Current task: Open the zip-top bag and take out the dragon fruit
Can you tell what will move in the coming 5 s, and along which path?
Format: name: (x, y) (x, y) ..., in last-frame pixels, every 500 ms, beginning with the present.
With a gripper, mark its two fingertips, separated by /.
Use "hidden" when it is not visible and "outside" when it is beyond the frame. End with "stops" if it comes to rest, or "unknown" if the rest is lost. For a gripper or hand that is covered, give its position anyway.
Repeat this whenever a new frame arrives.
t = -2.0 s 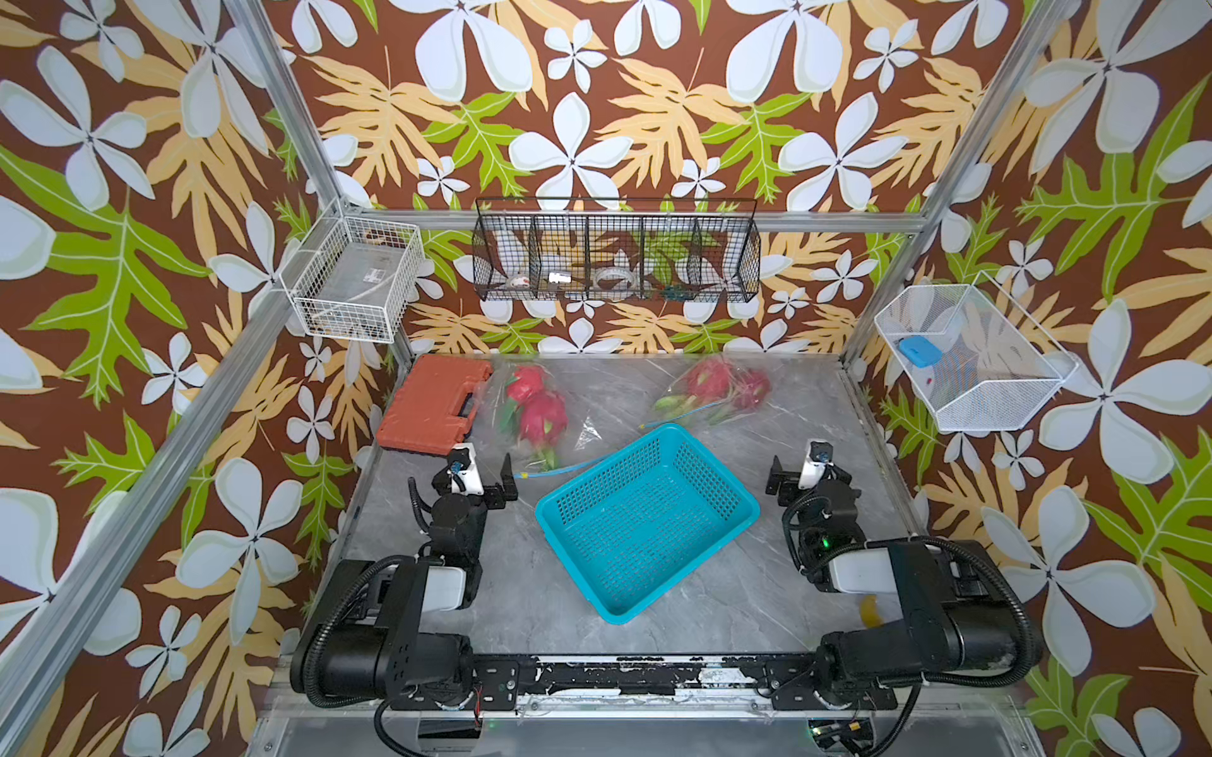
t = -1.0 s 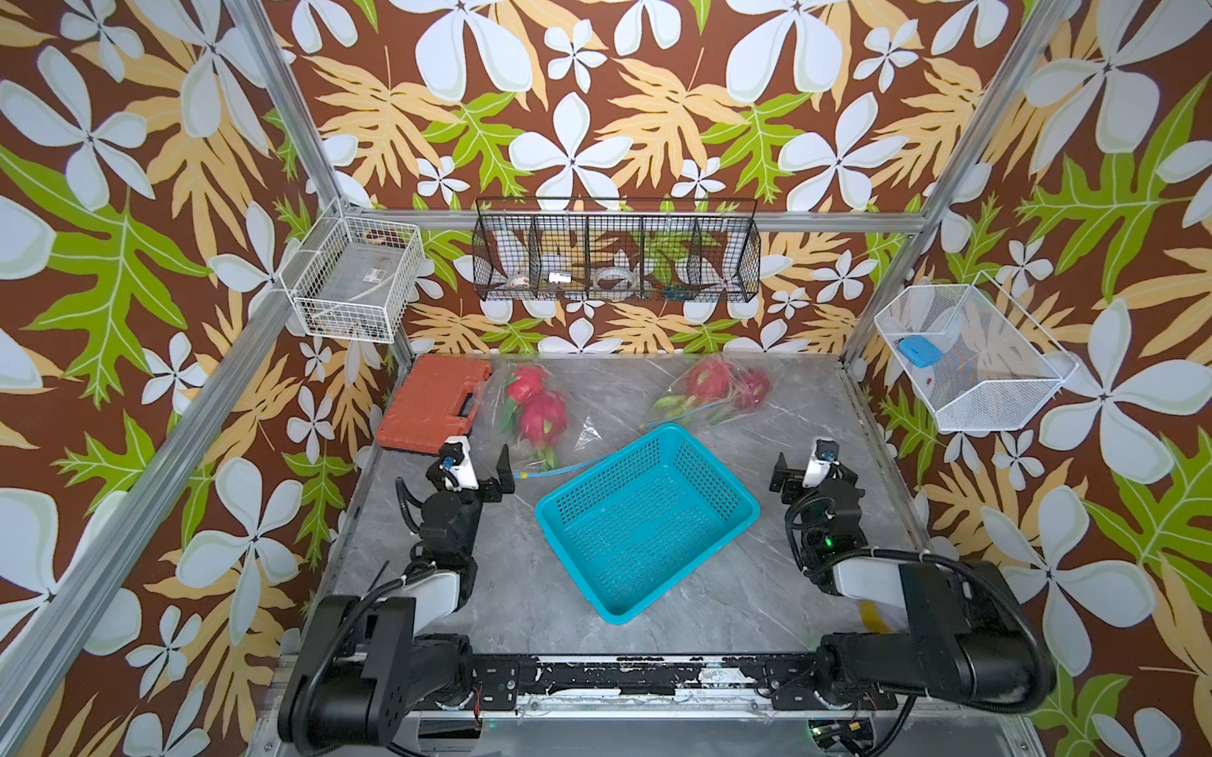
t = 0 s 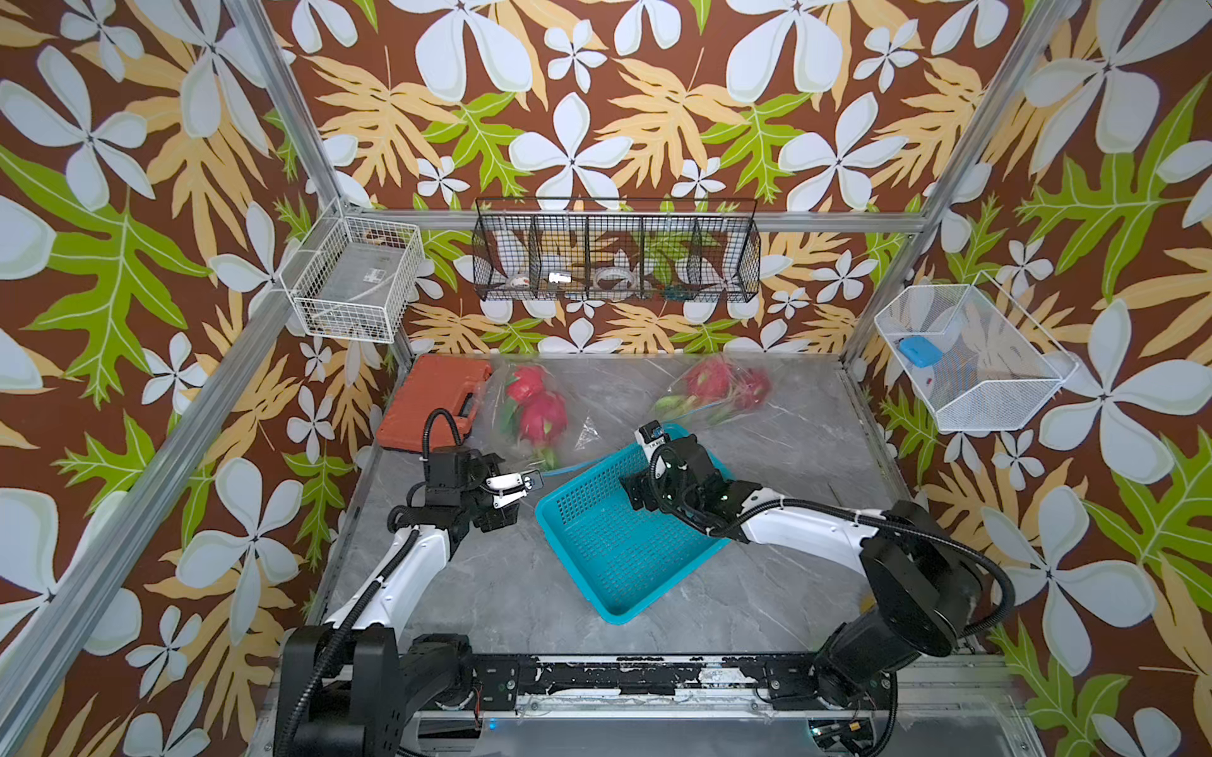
clear zip-top bag with blue seal: (545, 418) (545, 418) (544, 423) (542, 432) (540, 441) (540, 450) (539, 456) (536, 460) (536, 468) stops
large dragon fruit with green tips: (542, 422) (542, 422) (541, 427) (540, 436) (540, 445) (541, 455) (541, 462) (538, 465) stops
small red dragon fruit: (523, 388) (523, 388) (524, 398) (526, 416) (528, 433) hidden hidden hidden hidden (526, 460) (528, 462)
robot's left gripper: (503, 462)/(515, 503) (522, 454)/(525, 475) (518, 452)/(519, 456) (501, 383)/(504, 386) (504, 397)/(508, 401) (517, 431)/(519, 435) (515, 441)/(518, 445) (513, 439)/(515, 443) (513, 445)/(515, 450) (498, 447)/(511, 470) (516, 460)/(517, 463)
robot's right gripper: (622, 479)/(655, 462) (663, 475)/(698, 469) (676, 464)/(714, 458) (615, 453)/(653, 424) (561, 463)/(582, 415) (542, 474)/(547, 441) (540, 446)/(540, 445) (538, 461)/(543, 435) (531, 452)/(531, 450) (539, 446)/(539, 445) (545, 451)/(546, 449)

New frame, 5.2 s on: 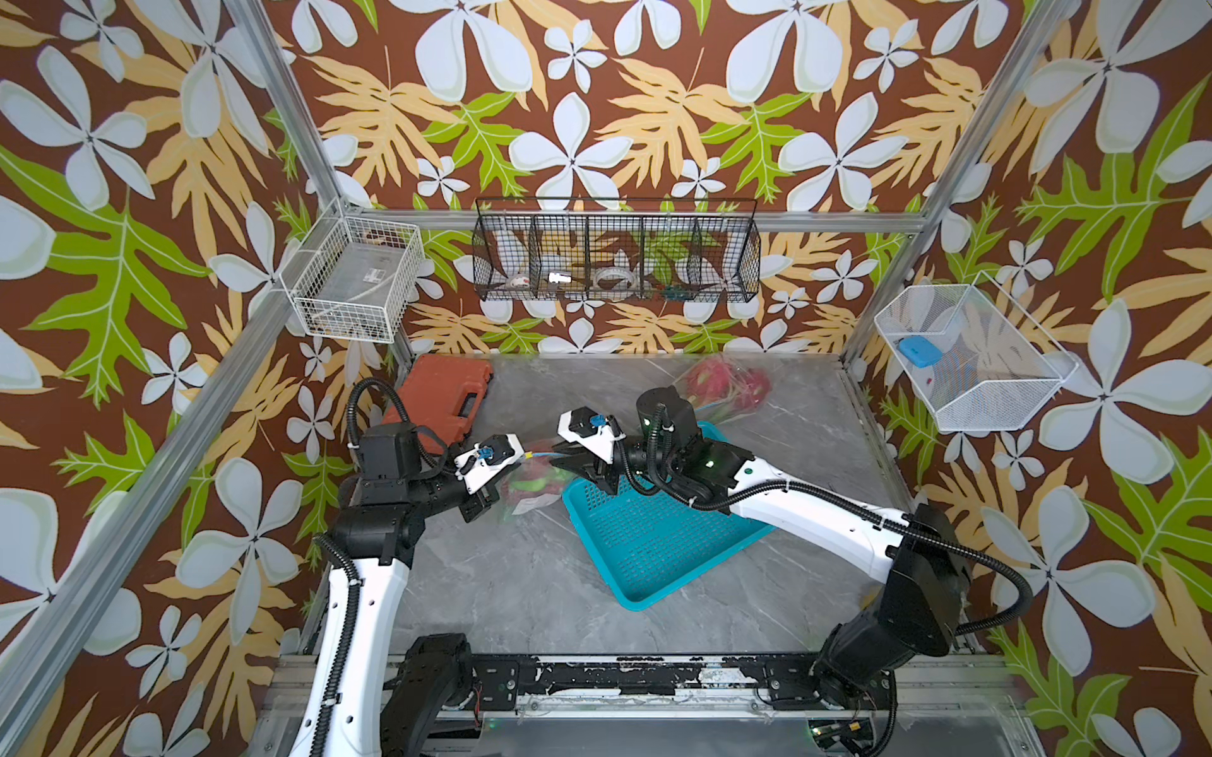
robot's left gripper: (517, 461)/(518, 463) (520, 467)/(521, 468) (519, 470)/(520, 471) (514, 457)/(521, 473) (518, 466)/(519, 468) (518, 464)/(519, 466) (512, 459)/(513, 461) (495, 435)/(511, 460) (519, 462)/(522, 468) (517, 462)/(517, 464) (500, 445)/(501, 447)
robot's right gripper: (551, 464)/(553, 451) (540, 474)/(540, 453) (526, 469)/(525, 465) (527, 464)/(527, 462) (527, 469)/(527, 460) (526, 471)/(525, 461) (528, 463)/(528, 460) (546, 458)/(546, 456) (526, 465)/(525, 463) (525, 465)/(525, 462) (551, 450)/(551, 448)

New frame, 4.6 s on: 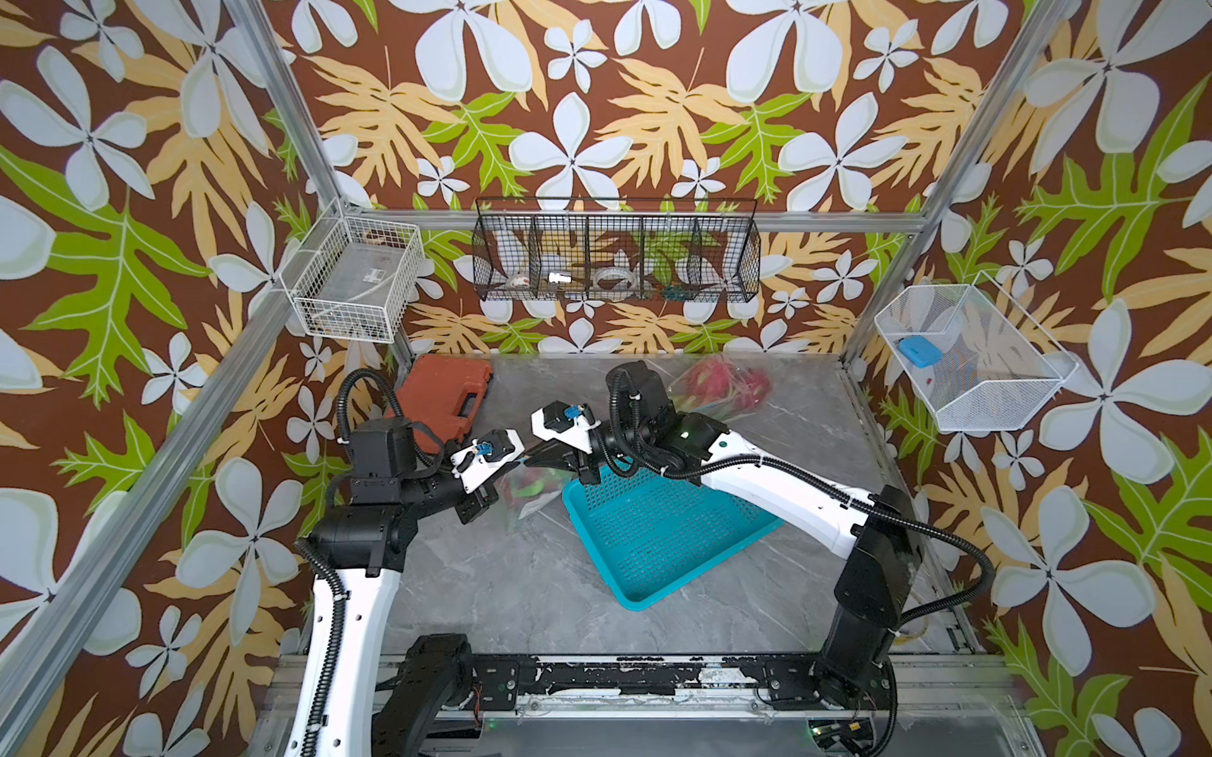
clear zip-top bag with blue seal: (534, 479) (534, 469) (534, 460) (532, 454) (535, 457) (536, 461) (536, 466) stops
robot's left gripper: (515, 460)/(516, 461) (494, 440)/(495, 441) (475, 417)/(476, 418) (463, 405)/(465, 406) (457, 402)/(458, 403) (479, 422)/(480, 423) (483, 426)/(484, 427) (484, 428)/(485, 429) (485, 429)/(486, 431) (487, 432)/(488, 433) (490, 438)/(491, 439)
robot's right gripper: (528, 461)/(528, 459) (554, 448)/(554, 445) (569, 441)/(570, 439) (601, 444)/(602, 442) (616, 455)/(624, 436) (562, 448)/(571, 419) (561, 442)/(568, 425) (543, 450)/(544, 446) (532, 451)/(541, 440) (520, 466)/(535, 447) (525, 487)/(538, 463)

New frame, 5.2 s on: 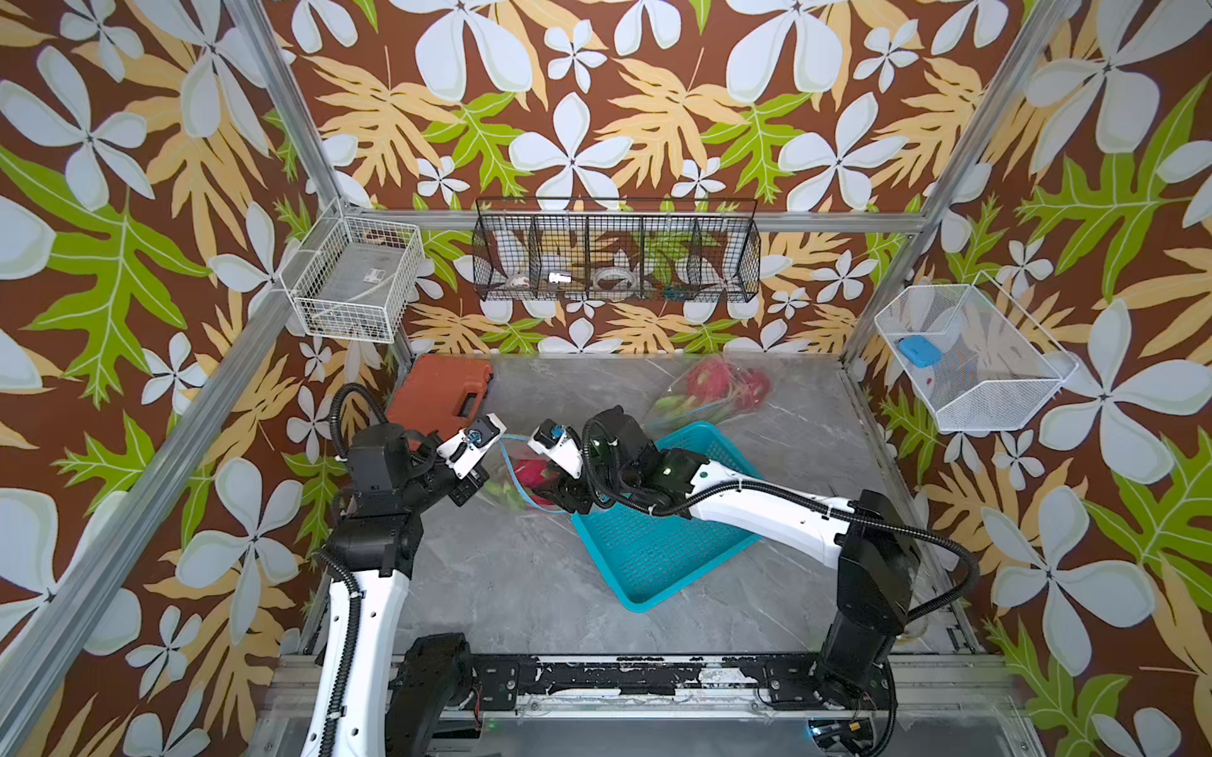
robot's left gripper: (490, 438)/(491, 439) (492, 440)/(494, 441) (493, 440)/(494, 442) (492, 445)/(493, 446) (479, 459)/(507, 500) (476, 491)/(496, 525) (464, 492)/(489, 525) (428, 486)/(450, 513) (466, 459)/(486, 488) (478, 477)/(489, 494) (473, 481)/(474, 482)
robot's right gripper: (534, 492)/(546, 469) (536, 522)/(542, 492) (512, 504)/(518, 479) (510, 479)/(511, 477) (545, 465)/(546, 464) (545, 454)/(546, 453) (547, 459)/(547, 458) stops

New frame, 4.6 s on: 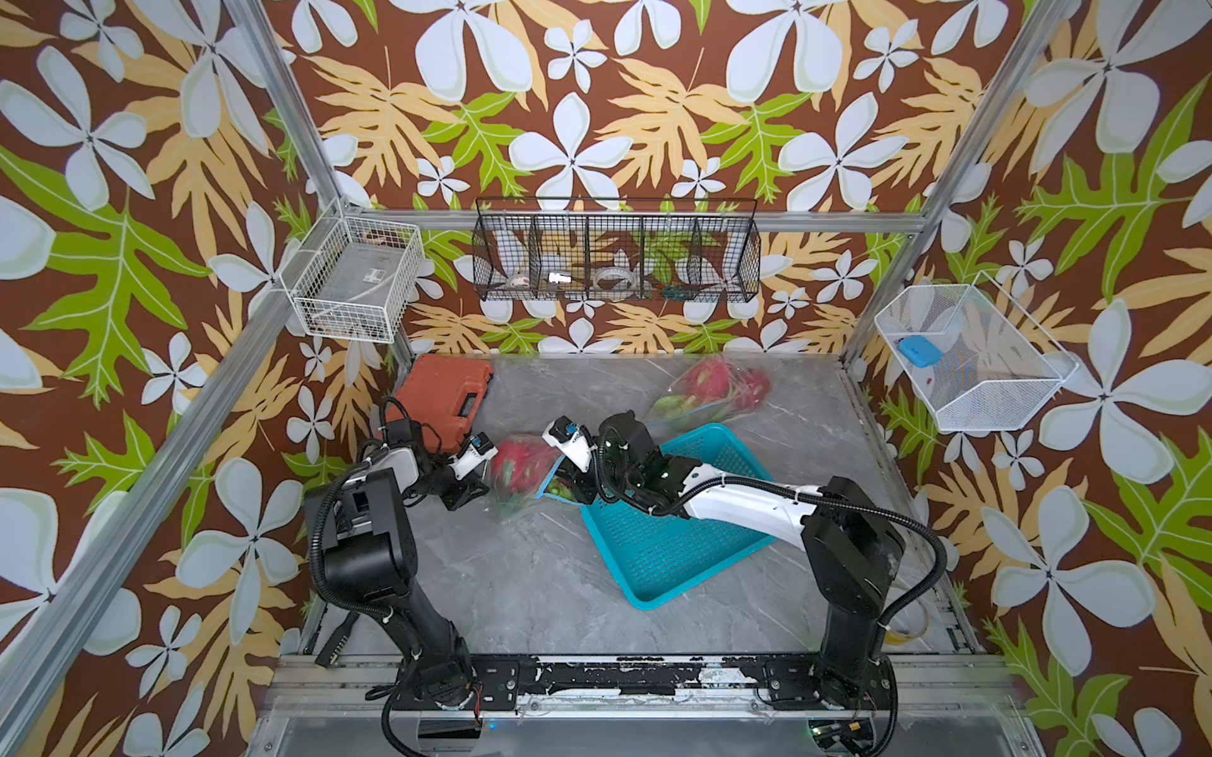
clear zip-top bag with blue seal: (528, 471) (523, 478) (517, 485) (511, 492) (514, 491) (522, 491) stops
large dragon fruit with green tips: (536, 467) (532, 487) (527, 507) (523, 526) (588, 511) (654, 480) (680, 475) (687, 484) stops
robot's left gripper: (480, 479)/(488, 490) (470, 483)/(470, 484) (452, 481)/(453, 482) (451, 474)/(452, 475) (446, 476)/(447, 477) (449, 473)/(450, 474) (457, 474)/(458, 475) stops
robot's right gripper: (548, 468)/(549, 467) (552, 463)/(553, 462) (559, 468)/(560, 467) (520, 495)/(520, 494) (575, 481)/(575, 480) (664, 433)/(664, 432) (689, 441)/(690, 440) (697, 442)/(700, 441) (649, 453)/(696, 423) (589, 507)/(619, 477) (539, 513)/(561, 491)

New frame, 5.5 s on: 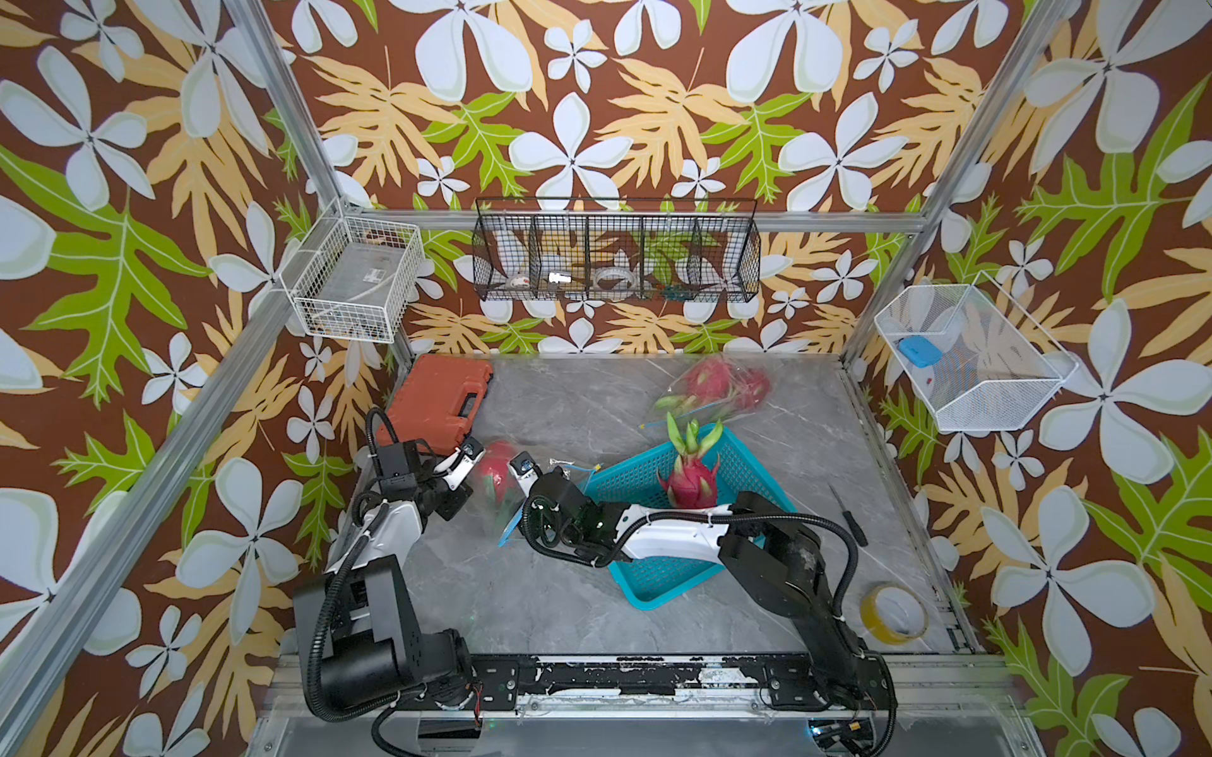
clear zip-top bag with blue seal: (526, 490) (519, 490) (515, 490) (515, 494) (517, 503) (517, 498) (516, 508) (511, 494) (515, 438) (528, 399) (543, 416)
small red dragon fruit: (496, 471) (494, 469) (487, 473) (489, 483) (498, 500) (515, 505) (540, 544) (583, 542) (630, 479) (636, 496) (651, 515)
robot's left gripper: (463, 478)/(464, 479) (465, 487)/(466, 488) (466, 492)/(467, 493) (455, 486)/(456, 487) (440, 473)/(441, 475) (438, 471)/(440, 473) (437, 471)/(439, 472) (440, 437)/(441, 438) (468, 365)/(470, 366) (463, 340)/(484, 348) (431, 343)/(477, 360)
robot's right gripper: (508, 503)/(535, 480) (494, 507)/(528, 488) (506, 494)/(514, 490) (510, 499)/(518, 495) (521, 505)/(528, 500) (542, 507)/(550, 501) (560, 541)/(566, 533) (616, 522)/(621, 512) (652, 486)/(660, 481) (658, 497)/(666, 493) (656, 455)/(684, 441)

